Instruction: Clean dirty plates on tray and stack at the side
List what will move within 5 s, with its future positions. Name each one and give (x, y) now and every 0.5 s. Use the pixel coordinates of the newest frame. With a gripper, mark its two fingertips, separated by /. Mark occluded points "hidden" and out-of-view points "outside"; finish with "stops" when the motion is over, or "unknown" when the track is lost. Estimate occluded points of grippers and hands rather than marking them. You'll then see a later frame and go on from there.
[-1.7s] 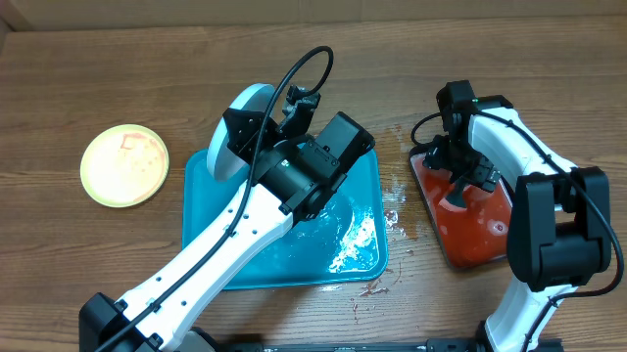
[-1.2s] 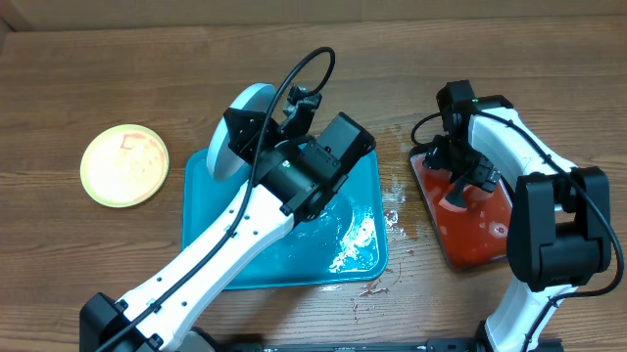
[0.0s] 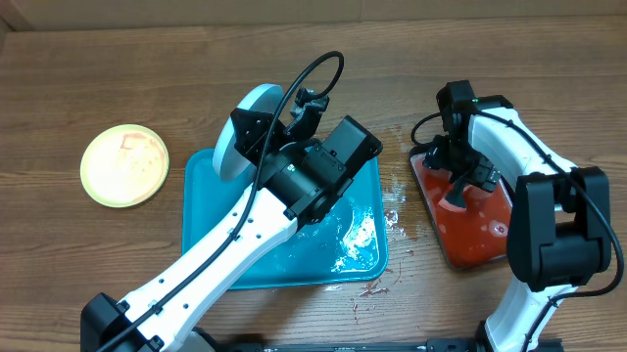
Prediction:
light blue plate: (249, 132) (269, 147) (289, 161) (296, 165) (210, 132) (121, 167) (119, 168) (121, 163) (136, 144) stops
robot's left gripper: (235, 114)/(235, 114) (235, 114)/(235, 114) (239, 120)/(239, 120) (252, 155)/(252, 155) (157, 145)/(158, 145) (92, 208)/(92, 207) (97, 210)/(97, 210) (108, 196)/(121, 171) (120, 184)/(132, 163) (116, 139)/(128, 130) (110, 168)/(158, 162)

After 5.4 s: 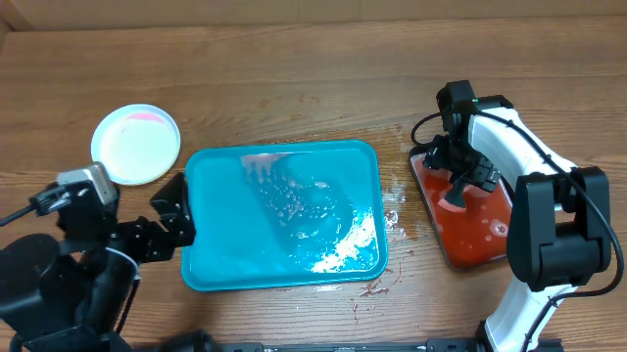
robot's left gripper: (121, 185)/(181, 174) (142, 154)/(212, 159) (120, 118)/(199, 127) (139, 154)/(213, 166) (131, 196)/(197, 199) (152, 196)/(208, 194) (173, 208)/(222, 205) stops
robot's right gripper: (442, 169)/(485, 186) (442, 169)/(485, 186) (442, 169)/(484, 186) (442, 169)/(484, 186) (442, 169)/(484, 186) (442, 169)/(485, 186) (442, 169)/(484, 186) (442, 169)/(484, 186) (442, 169)/(484, 186) (442, 168)/(485, 185) (465, 123)/(513, 151)

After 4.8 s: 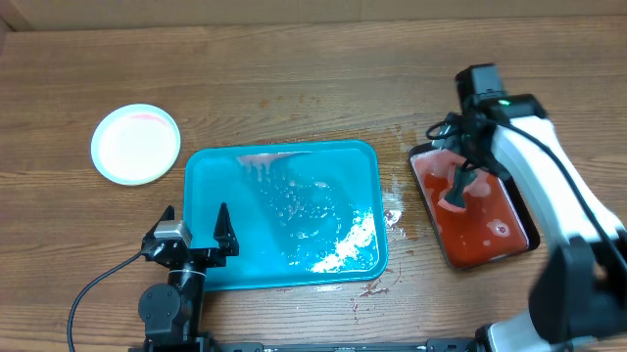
robot's right gripper: (452, 142)/(497, 164) (518, 110)/(568, 146) outside outside (543, 268)/(615, 265) (450, 207)/(512, 186) (442, 201)/(500, 183) (438, 207)/(491, 192) stops

